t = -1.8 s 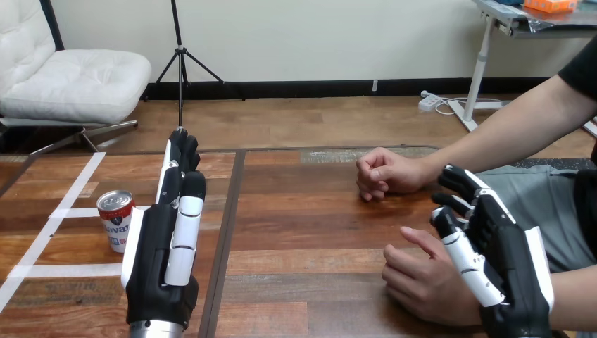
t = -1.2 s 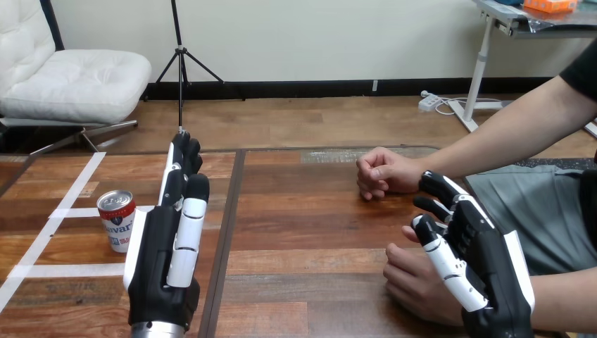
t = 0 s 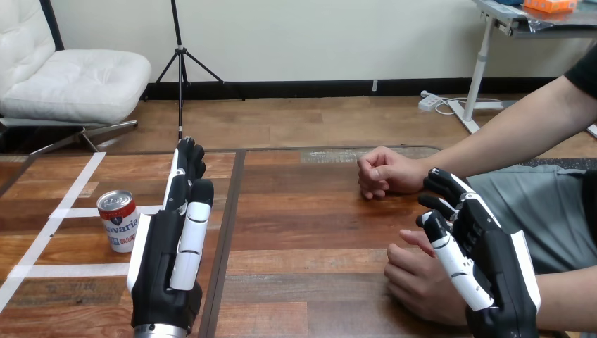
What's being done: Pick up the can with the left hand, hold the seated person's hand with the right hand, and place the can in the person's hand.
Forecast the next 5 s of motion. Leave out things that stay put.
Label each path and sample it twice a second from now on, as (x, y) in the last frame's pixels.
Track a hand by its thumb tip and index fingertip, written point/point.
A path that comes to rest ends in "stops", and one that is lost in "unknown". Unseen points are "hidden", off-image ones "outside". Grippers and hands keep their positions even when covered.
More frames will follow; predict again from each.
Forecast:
left robot hand: (202, 182)/(185, 140) (202, 182)/(185, 140) (200, 181)/(183, 139) (197, 181)/(180, 139) (191, 181)/(169, 131) (183, 181)/(149, 123) (173, 183)/(127, 117) (162, 185)/(103, 112) (146, 186)/(71, 114) (133, 187)/(43, 116) (136, 191)/(44, 131)

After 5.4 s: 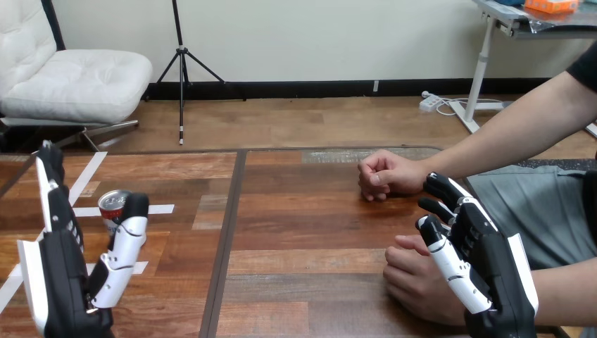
left robot hand: (138, 195)/(46, 144) (150, 213)/(59, 172) (159, 226)/(72, 193) (166, 226)/(81, 196) (169, 224)/(87, 195) (171, 223)/(90, 196) (172, 217)/(90, 191) (173, 208)/(89, 185) (172, 201)/(85, 177) (166, 196)/(76, 169) (160, 194)/(69, 165)

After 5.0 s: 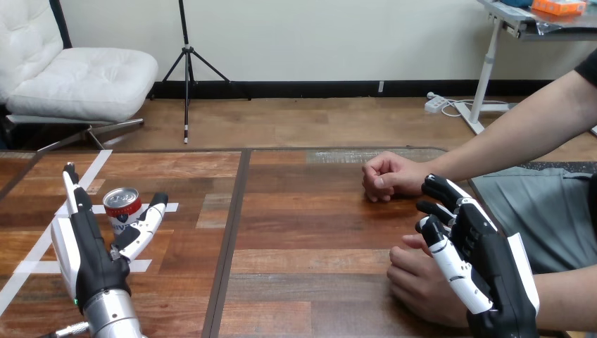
red and white can: (126, 218) (126, 218) (126, 218) (126, 218) (129, 217) (136, 215) (142, 213) (146, 211) stops
left robot hand: (160, 194)/(69, 165) (160, 197)/(76, 166) (163, 207)/(86, 176) (167, 218)/(96, 188) (168, 221)/(104, 193) (167, 217)/(111, 192) (166, 213)/(117, 192) (166, 209)/(122, 191) (168, 208)/(123, 189) (170, 211)/(112, 190) (169, 211)/(96, 188)

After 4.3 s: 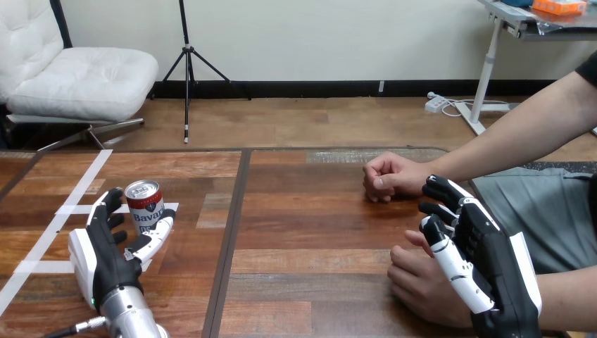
red and white can: (146, 210) (146, 210) (146, 210) (146, 210) (146, 210) (146, 210) (146, 210) (146, 210) (146, 210) (149, 210) (161, 209)
left robot hand: (171, 211)/(118, 190) (169, 211)/(102, 189) (168, 210)/(86, 187) (167, 210)/(74, 186) (169, 213)/(82, 190) (174, 213)/(102, 188) (178, 209)/(111, 183) (181, 205)/(118, 181) (182, 204)/(120, 181) (180, 204)/(124, 183) (178, 200)/(134, 183)

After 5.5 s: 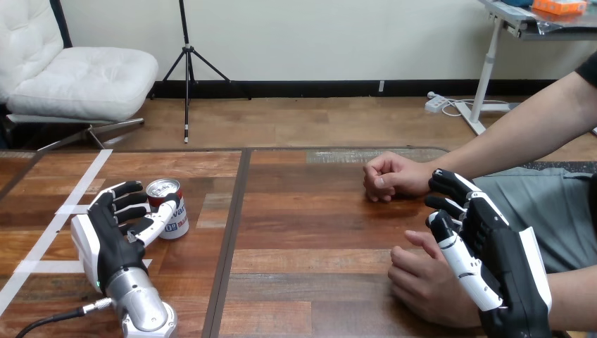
red and white can: (167, 209) (167, 209) (167, 209) (170, 205) (174, 201) stops
left robot hand: (173, 196)/(140, 184) (172, 196)/(141, 186) (172, 196)/(143, 187) (181, 197)/(147, 184) (190, 199)/(151, 180) (196, 202)/(149, 180) (196, 208)/(140, 182) (196, 210)/(131, 181) (194, 209)/(127, 180) (193, 210)/(127, 181) (195, 211)/(132, 182)

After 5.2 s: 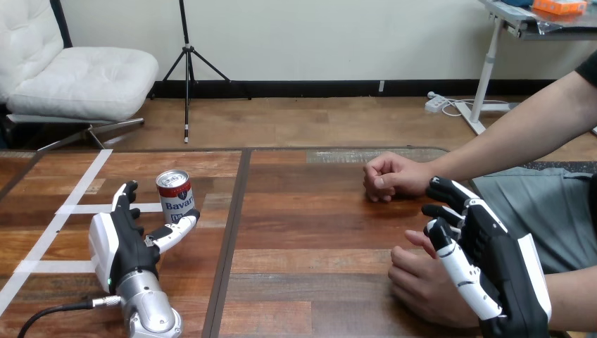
left robot hand: (196, 211)/(133, 182) (198, 211)/(137, 182) (201, 212)/(141, 183) (202, 210)/(143, 182) (204, 208)/(143, 180) (205, 204)/(144, 176) (206, 202)/(145, 174) (206, 202)/(145, 174) (206, 201)/(149, 174) (205, 200)/(154, 175) (205, 200)/(157, 176)

